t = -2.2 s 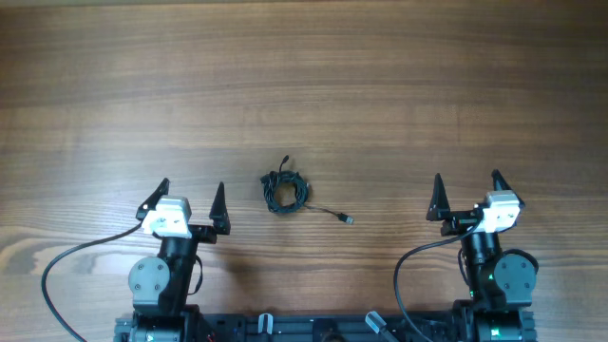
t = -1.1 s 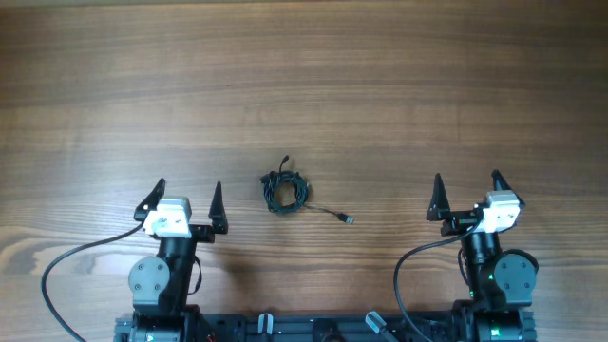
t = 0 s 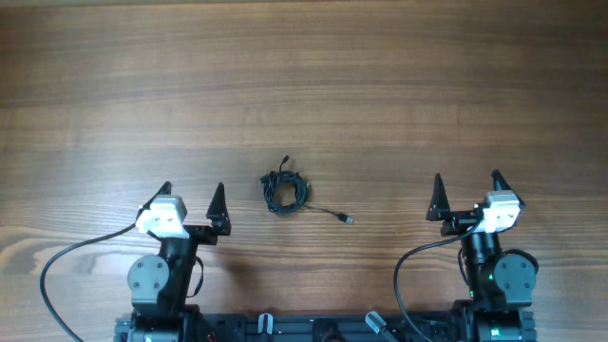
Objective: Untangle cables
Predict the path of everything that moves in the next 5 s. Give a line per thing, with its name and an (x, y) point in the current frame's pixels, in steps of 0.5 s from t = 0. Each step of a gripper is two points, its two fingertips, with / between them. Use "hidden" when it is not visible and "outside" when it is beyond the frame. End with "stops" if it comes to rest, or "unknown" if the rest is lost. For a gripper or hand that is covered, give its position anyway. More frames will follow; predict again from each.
tangled black cable bundle: (289, 192) (289, 192) (289, 192) (289, 192) (289, 192) (289, 192) (289, 192) (289, 192) (291, 187) (301, 164) (305, 160)
robot's left gripper: (171, 183)/(219, 185) (172, 189)/(220, 191) (174, 193)/(222, 194) (176, 197)/(223, 197) (175, 189)/(224, 194) (178, 188)/(222, 185) (216, 143)/(257, 143) (256, 182)/(292, 173) (269, 196)/(275, 192) (285, 167)/(285, 168) (284, 166)/(285, 165)
robot's right gripper: (438, 176)/(492, 172) (438, 176)/(492, 172) (438, 176)/(492, 172) (438, 176)/(492, 172) (438, 176)/(492, 172) (438, 176)/(492, 172) (438, 176)/(491, 172) (438, 176)/(491, 172) (438, 176)/(491, 172) (439, 175)/(493, 172) (394, 203)/(414, 195)

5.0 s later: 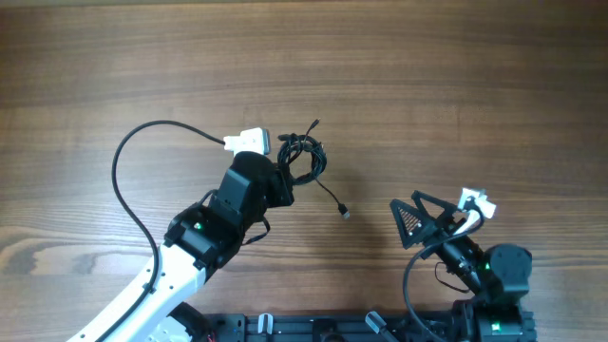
tangled black cable bundle: (305, 160) (311, 156) (316, 153) (316, 155) (326, 151) (326, 146) (320, 138) (313, 129) (318, 128) (327, 136) (328, 135)
robot's left gripper: (284, 166)/(285, 165) (294, 158)/(295, 158) (296, 159)/(296, 159) (296, 160)/(296, 160) (304, 153)/(304, 153) (308, 154)/(308, 154) (293, 138)/(293, 138) (292, 136)/(292, 136) (289, 131)/(289, 131) (316, 145)/(316, 145) (323, 147)/(324, 147)
robot's right gripper: (394, 203)/(414, 195) (357, 215)/(364, 202) (352, 215)/(355, 204) (353, 211)/(353, 211) (351, 205)/(358, 186) (353, 194)/(362, 180) (346, 187)/(353, 174) (339, 189)/(343, 182) (340, 167)/(340, 167) (340, 135)/(340, 135) (336, 141)/(337, 141)

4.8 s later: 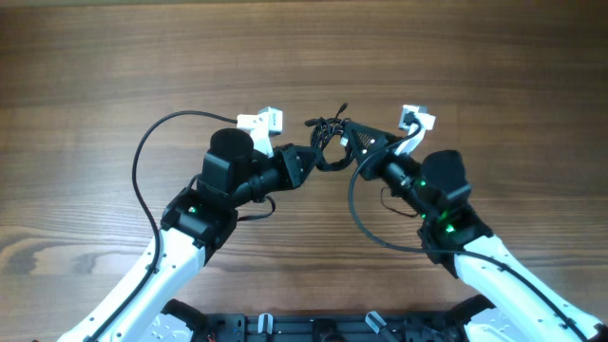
tangled black cable bundle: (332, 142) (322, 124) (332, 162) (345, 153) (335, 136) (323, 135) (311, 134) (308, 135) (307, 134) (311, 133) (314, 133)
robot's left gripper: (320, 151)/(320, 151) (311, 136)/(312, 136) (314, 167)/(314, 167) (308, 167)/(321, 163) (338, 149)/(339, 148) (312, 140)/(313, 140) (300, 136)/(301, 135) (299, 140)/(300, 140) (295, 138)/(295, 137) (297, 136)/(297, 135) (304, 137)/(305, 137)
robot's right gripper: (347, 127)/(348, 127) (323, 145)/(352, 142) (332, 175)/(354, 157) (359, 145)/(360, 146) (356, 148)/(369, 158) (362, 138)/(372, 158) (344, 186)/(365, 165) (343, 206)/(341, 191) (342, 200)/(342, 197) (338, 170)/(340, 152) (346, 161)/(346, 161)

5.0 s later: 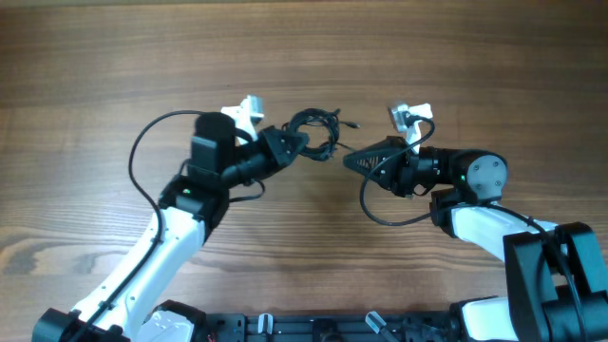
tangled black cable bundle: (314, 133) (319, 129) (316, 122) (282, 100) (276, 96) (279, 99) (274, 97) (271, 95) (276, 104) (289, 119) (293, 121)
robot's left gripper: (304, 137)/(305, 137) (319, 139)/(320, 139) (317, 134)/(318, 133) (262, 98)/(262, 98) (271, 103)/(271, 102) (269, 105)/(269, 105) (265, 104)/(265, 103) (264, 101)/(264, 101) (250, 108)/(250, 107) (289, 133)/(289, 133) (283, 136)/(283, 135)
robot's right gripper: (346, 161)/(346, 161) (350, 69)/(350, 69) (323, 66)/(339, 61) (334, 145)/(354, 118) (310, 154)/(306, 137) (284, 158)/(277, 147) (282, 161)/(276, 150) (274, 161)/(274, 160) (284, 132)/(284, 132) (291, 84)/(291, 83) (289, 78)/(289, 77)

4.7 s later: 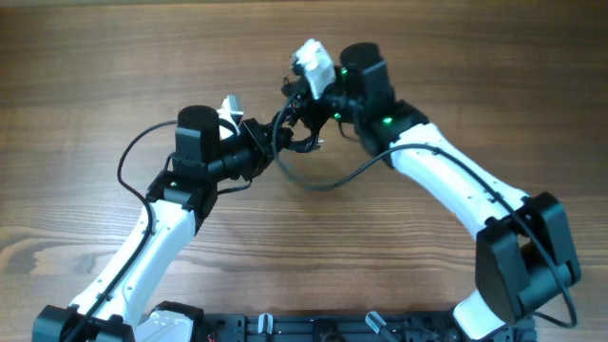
tangled black cable bundle: (295, 125) (292, 119) (288, 112) (283, 106) (274, 102) (271, 100) (272, 102) (283, 121) (294, 140) (307, 155) (319, 164)
robot's left gripper: (290, 134)/(290, 134) (280, 133)/(280, 132) (283, 123)/(283, 122) (289, 119)/(289, 118) (266, 109)/(266, 108) (261, 106)/(261, 105) (261, 106)/(261, 105) (267, 109)/(266, 108) (283, 137)/(284, 137) (295, 158)/(295, 158) (298, 160)/(311, 168)
robot's right gripper: (284, 90)/(285, 89) (293, 80)/(294, 80) (270, 64)/(271, 63) (271, 71)/(271, 71) (270, 91)/(271, 91) (280, 132)/(314, 109) (292, 127)/(307, 106) (330, 139)/(331, 139) (314, 136)/(330, 123) (325, 141)/(329, 109) (319, 143)/(320, 142)

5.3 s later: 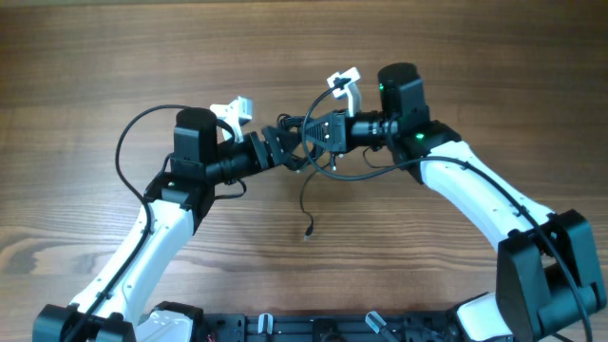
tangled black cable bundle: (306, 147) (285, 127) (266, 113) (275, 123) (290, 131) (295, 137) (304, 155) (306, 168) (299, 162) (292, 156) (291, 155)
robot's left gripper: (280, 146)/(301, 138) (284, 129)/(285, 129) (256, 113)/(256, 113) (256, 115)/(256, 115) (286, 123)/(286, 123) (294, 132)/(294, 132) (303, 156)/(304, 157) (300, 151)/(315, 177) (301, 141)/(306, 137) (273, 127)/(274, 127) (290, 152)/(291, 153)
robot's right gripper: (300, 132)/(301, 131) (295, 115)/(300, 115) (300, 133)/(314, 118) (284, 142)/(284, 142) (297, 124)/(298, 124) (289, 118)/(302, 125) (334, 133)/(348, 119) (321, 142)/(322, 141) (311, 130)/(312, 131) (338, 114)/(351, 115) (339, 137)/(340, 124)

